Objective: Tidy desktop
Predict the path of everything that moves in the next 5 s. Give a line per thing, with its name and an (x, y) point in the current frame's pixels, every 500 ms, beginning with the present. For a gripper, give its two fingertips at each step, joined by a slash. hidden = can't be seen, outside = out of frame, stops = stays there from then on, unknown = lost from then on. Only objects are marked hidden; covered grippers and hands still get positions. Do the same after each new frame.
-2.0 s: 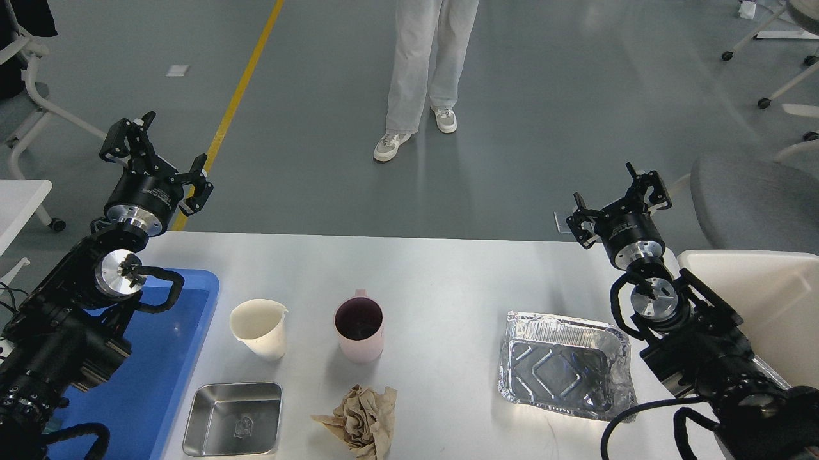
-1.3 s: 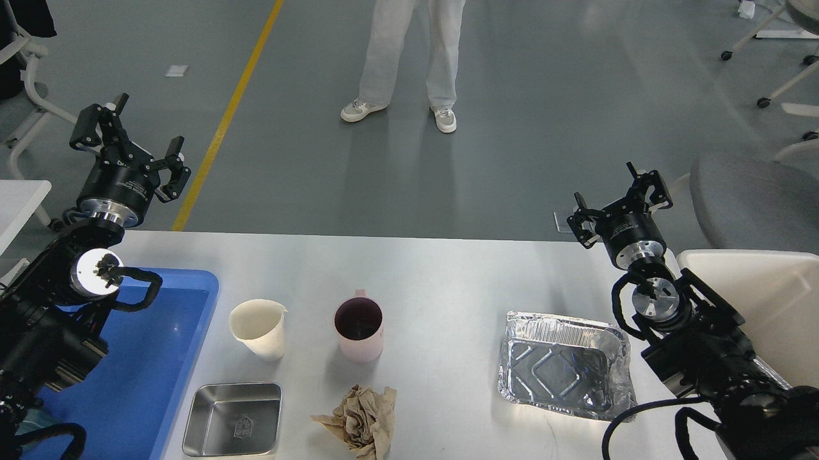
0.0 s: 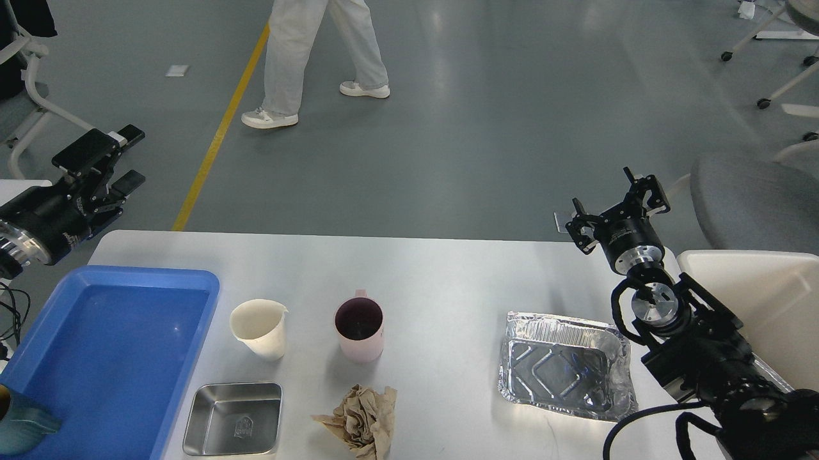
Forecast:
robot's left gripper: (141, 129)/(141, 168) (102, 163)/(80, 202) (1, 171)/outside (23, 208)/outside (165, 247)/(122, 262) (273, 258)/(235, 268) (351, 270)/(314, 270) (345, 286)/(308, 275) (343, 304)/(306, 289) (355, 323)/(327, 310) (341, 334)/(341, 334)
robot's right gripper: (622, 166)/(576, 194) (584, 158)/(545, 193) (587, 161)/(552, 198) (593, 156)/(562, 195) (598, 159)/(567, 198) (584, 164)/(556, 204) (582, 166)/(555, 206) (584, 168)/(558, 208) (578, 171)/(552, 211) stops

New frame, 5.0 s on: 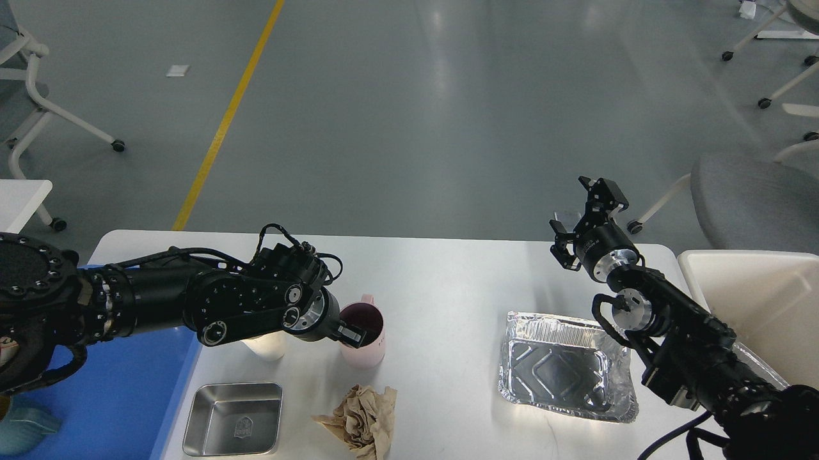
pink mug: (362, 332) (360, 337) (336, 266) (266, 180) (150, 176) (107, 264) (80, 360) (75, 405) (93, 428) stops
robot's left gripper: (341, 334)/(341, 334) (338, 326)/(338, 326) (320, 261)/(320, 261) (239, 165)/(239, 165) (108, 182)/(108, 182) (64, 302)/(64, 302) (39, 381)/(39, 381) (43, 409)/(42, 409) (77, 430)/(50, 434) (90, 414)/(41, 422) (89, 384)/(40, 393)
robot's right gripper: (580, 176)/(553, 216) (579, 178)/(553, 218) (579, 177)/(553, 217) (575, 177)/(548, 216) (564, 180)/(538, 220) (557, 180)/(532, 220) stops

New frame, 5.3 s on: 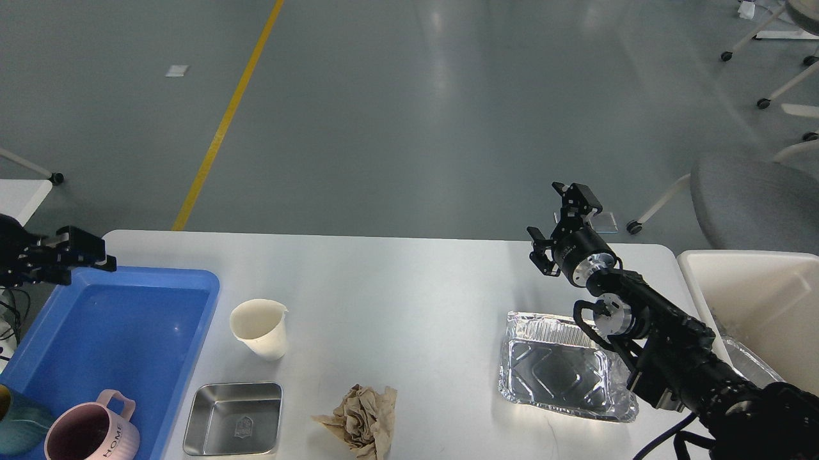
robot's left gripper: (114, 262)/(71, 275) (150, 156)/(116, 175) (104, 207)/(72, 219) (83, 306)/(47, 314) (123, 341)/(90, 345) (93, 347)/(62, 353) (132, 372)/(93, 378) (183, 395)/(152, 401) (194, 410)/(171, 415) (203, 412)/(182, 417) (196, 431)/(196, 431)
robot's right gripper: (553, 181)/(530, 222) (553, 179)/(531, 220) (547, 181)/(525, 221) (544, 181)/(523, 222) (540, 184)/(519, 224) (534, 185)/(514, 226) (534, 187)/(514, 228) (535, 189)/(515, 230) stops

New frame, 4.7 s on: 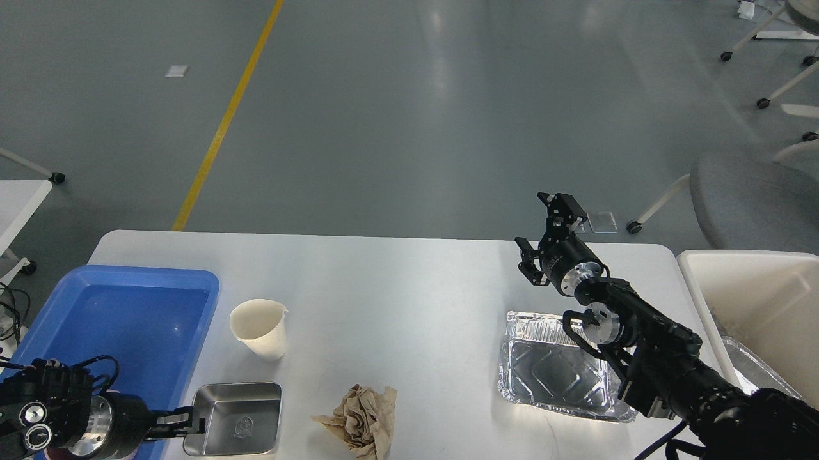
small steel tray: (233, 419) (234, 417) (229, 409) (213, 374) (167, 278) (102, 222) (85, 251) (101, 284) (117, 318) (122, 328) (122, 328)
robot's left gripper: (203, 422)/(191, 424) (195, 433)/(195, 433) (201, 438)/(201, 438) (173, 392)/(173, 392) (121, 287)/(121, 287) (61, 238)/(61, 238) (37, 298)/(37, 298) (81, 339)/(76, 342) (104, 336)/(65, 367) (101, 292)/(67, 331) (80, 39)/(77, 92)

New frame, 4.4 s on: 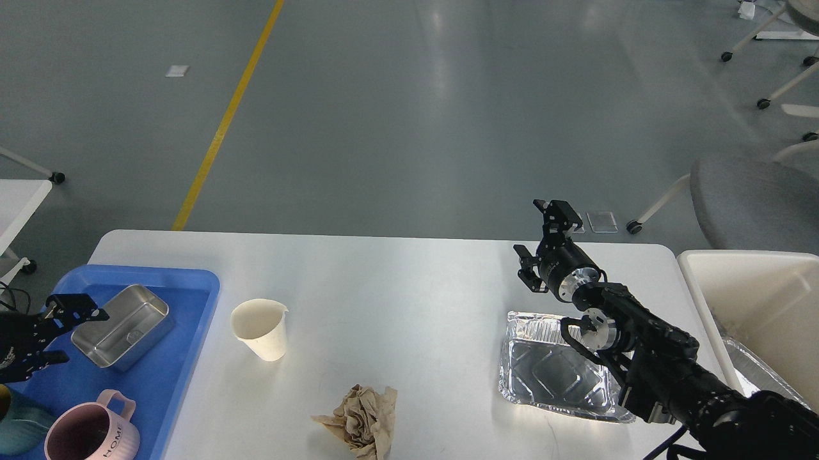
robot's left gripper: (102, 319)/(64, 357) (72, 104)/(54, 151) (120, 38)/(145, 93) (115, 35)/(168, 83) (125, 55)/(184, 94) (132, 65)/(190, 102) (139, 74)/(196, 110) (139, 76)/(195, 112) (138, 91)/(192, 127) stops
robot's right gripper: (534, 199)/(517, 240) (534, 196)/(516, 237) (559, 181)/(537, 221) (606, 151)/(578, 191) (604, 206)/(619, 240) (711, 243)/(741, 269) (763, 279)/(804, 299) (697, 316)/(740, 327) (638, 349)/(679, 359) (611, 366)/(652, 368) (594, 371)/(622, 374)

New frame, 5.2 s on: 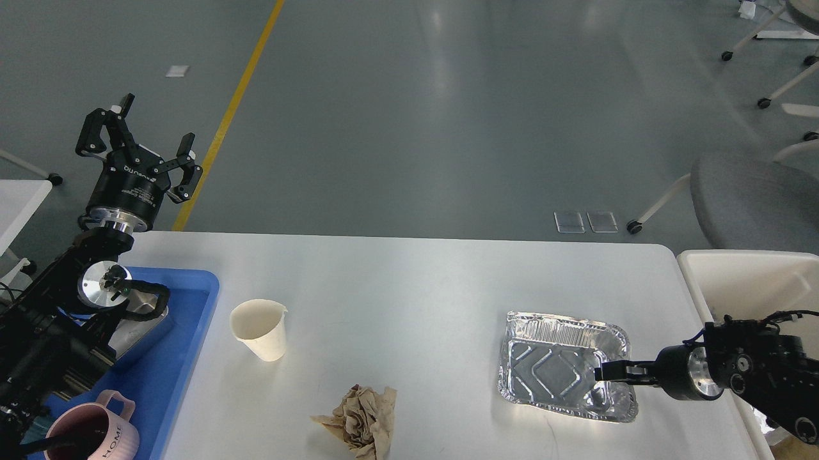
aluminium foil tray: (567, 365) (569, 355) (571, 344) (559, 291) (512, 271) (453, 290) (453, 295) (453, 297) (447, 300) (448, 300) (453, 303)
robot's left gripper: (136, 96)/(190, 132) (136, 96)/(190, 132) (135, 96)/(189, 132) (135, 104)/(187, 140) (119, 118)/(155, 160) (68, 104)/(97, 148) (164, 157)/(149, 193) (113, 262)/(69, 282) (26, 222)/outside (138, 234)/(88, 246) (227, 304)/(182, 307)
robot's right gripper: (600, 374)/(605, 374) (601, 369)/(601, 369) (605, 346)/(605, 346) (614, 255)/(614, 255) (531, 263)/(531, 263) (493, 278)/(493, 278) (494, 282)/(494, 282) (492, 284)/(492, 284) (487, 286)/(487, 286) (488, 285)/(488, 285) (493, 290)/(493, 290)

